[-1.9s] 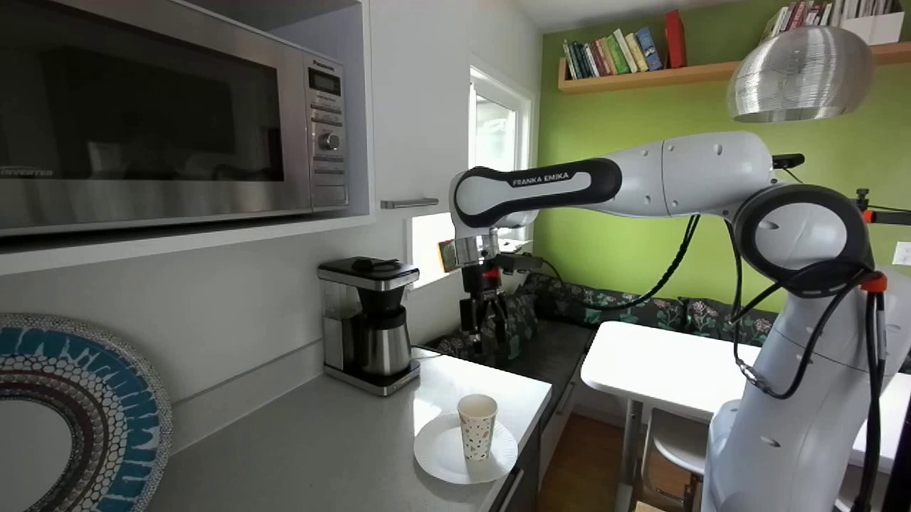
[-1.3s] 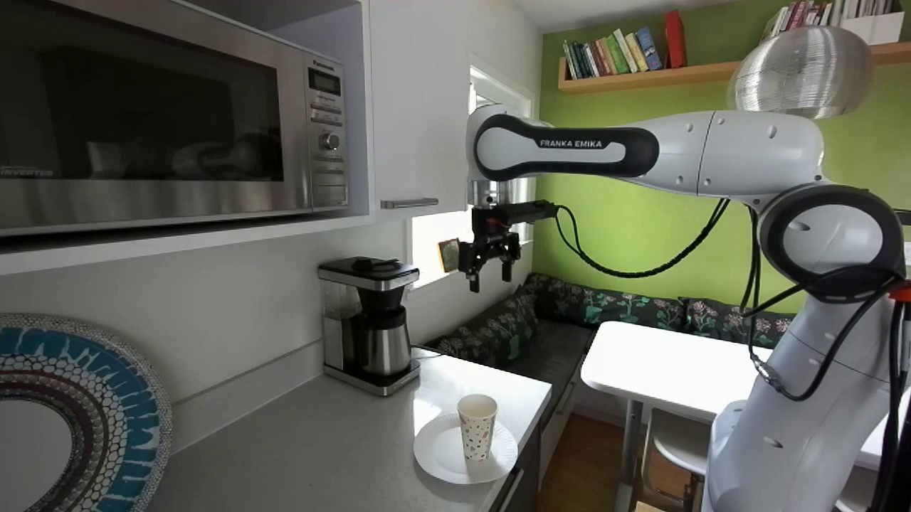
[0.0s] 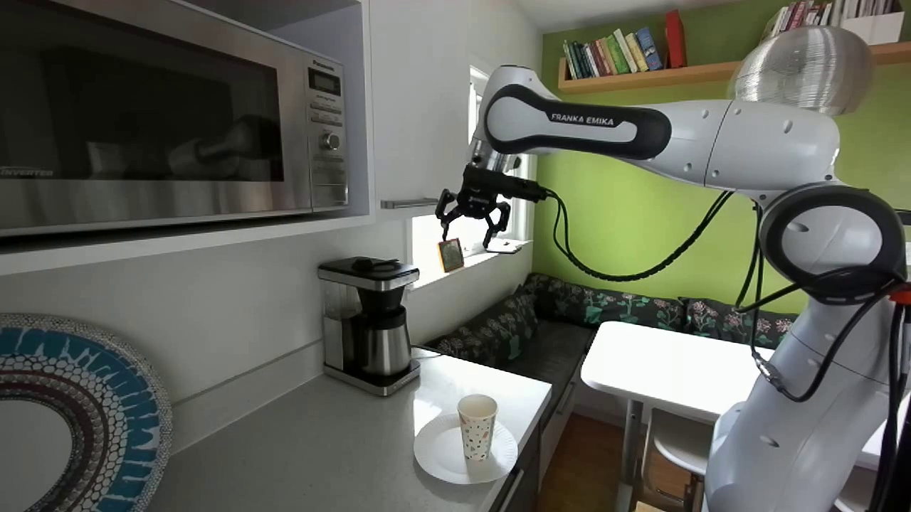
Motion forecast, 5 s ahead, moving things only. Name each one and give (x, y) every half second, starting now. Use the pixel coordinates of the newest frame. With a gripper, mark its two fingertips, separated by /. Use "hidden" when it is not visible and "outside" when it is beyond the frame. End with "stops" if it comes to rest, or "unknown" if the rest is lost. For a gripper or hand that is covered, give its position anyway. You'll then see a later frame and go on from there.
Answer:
white cabinet door: (420, 105) (420, 105) (420, 105) (420, 105) (420, 105) (421, 105) (422, 105) (426, 105) (433, 106) (444, 106) (457, 107)
gripper: (485, 247)/(447, 241) (472, 226)/(436, 212) (455, 218)/(420, 199) (441, 218)/(408, 196) (435, 224)/(402, 201) (431, 230)/(398, 208) (434, 231)/(401, 209) (445, 230)/(411, 211) (461, 226)/(425, 211) (483, 221)/(447, 209) (496, 219)/(464, 209)

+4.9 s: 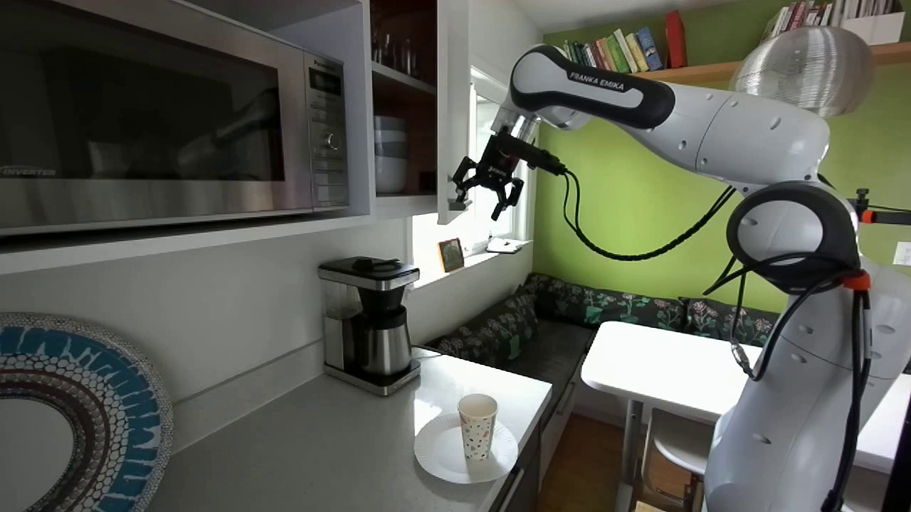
white cabinet door: (453, 107) (470, 107) (487, 108) (500, 108) stops
gripper: (493, 220)/(460, 209) (502, 219)/(471, 210) (519, 220)/(490, 210) (557, 219)/(529, 210) (559, 220)/(532, 210) (556, 221)/(529, 210) (544, 224)/(518, 211) (534, 221)/(511, 202) (532, 208)/(510, 187) (550, 198)/(524, 182) (584, 179)/(557, 169)

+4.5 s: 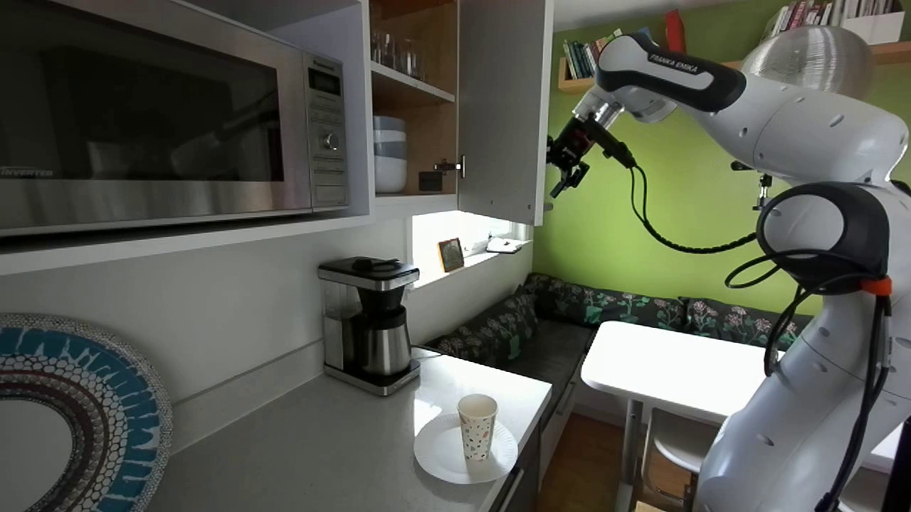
white cabinet door: (504, 108) (504, 108) (504, 108) (504, 108) (504, 108) (506, 108) (516, 107) (526, 106) stops
gripper: (552, 197)/(526, 181) (586, 178)/(559, 168) (594, 164)/(567, 155) (581, 161)/(552, 157) (559, 163)/(528, 160) (564, 165)/(532, 168) (587, 165)/(555, 169) (616, 174)/(583, 175) (598, 191)/(560, 189) (565, 217)/(526, 214) (521, 250)/(483, 245)

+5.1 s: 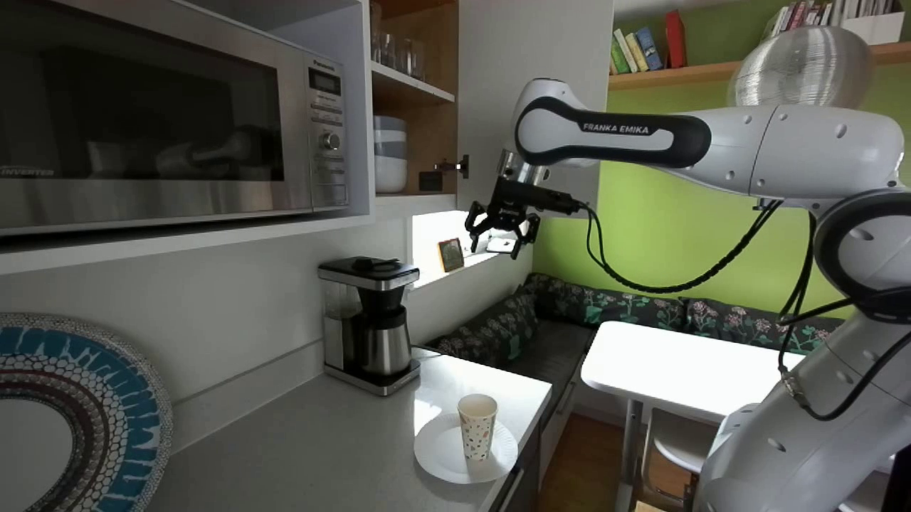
dotted paper cup: (477, 427) (477, 427) (477, 427) (477, 427) (477, 427) (477, 427) (477, 427) (479, 427) (483, 422) (477, 385) (461, 312)
gripper: (512, 258)/(474, 253) (499, 274)/(462, 268) (499, 282)/(462, 277) (505, 325)/(469, 327) (510, 360)/(479, 368) (518, 382)/(490, 392) (519, 392)/(491, 403) (510, 405)/(493, 412) (501, 410)/(500, 410) (494, 378)/(493, 378) (481, 304)/(480, 303)

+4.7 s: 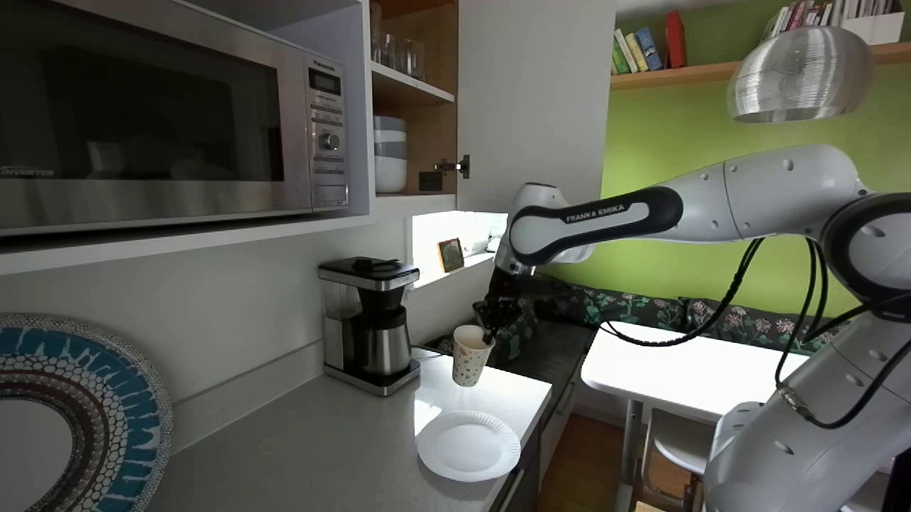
dotted paper cup: (471, 354) (451, 276) (446, 257) (447, 226) (445, 175) (426, 152) (403, 152) (392, 156) (388, 162) stops
gripper: (489, 345)/(488, 345) (473, 272)/(471, 272) (467, 247)/(466, 247) (470, 229)/(469, 229) (471, 177)/(470, 176) (449, 155)/(448, 154) (425, 157)/(424, 156) (412, 161)/(411, 160) (406, 168)/(403, 165) (410, 182)/(392, 165) (412, 181)/(386, 154)

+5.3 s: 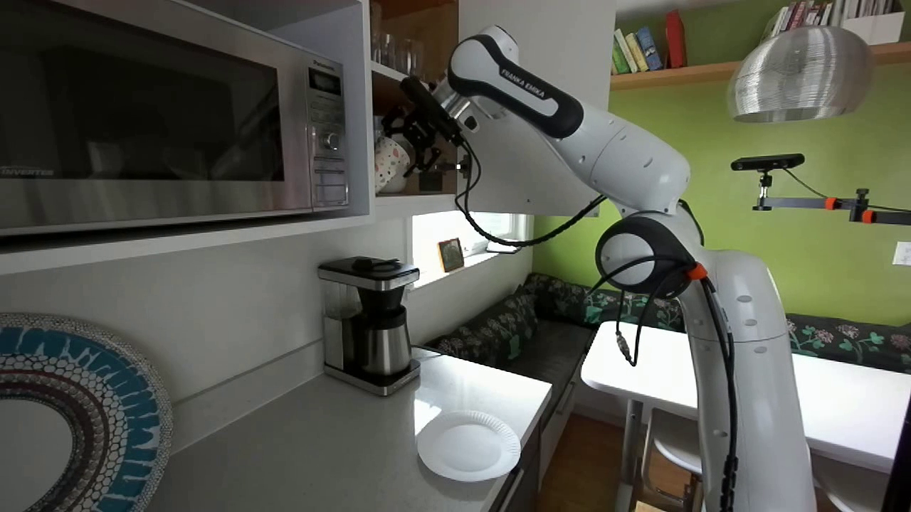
dotted paper cup: (387, 164) (377, 160) (370, 152) (369, 153) (369, 161) (367, 168) stops
gripper: (406, 176)/(381, 149) (393, 163)/(382, 150) (389, 151)/(388, 150) (391, 149)/(390, 148) (394, 155)/(391, 152) (400, 164)/(380, 146) (408, 157)/(378, 130) (417, 138)/(388, 108) (430, 125)/(403, 94) (448, 144)/(421, 113) (469, 173)/(441, 145)

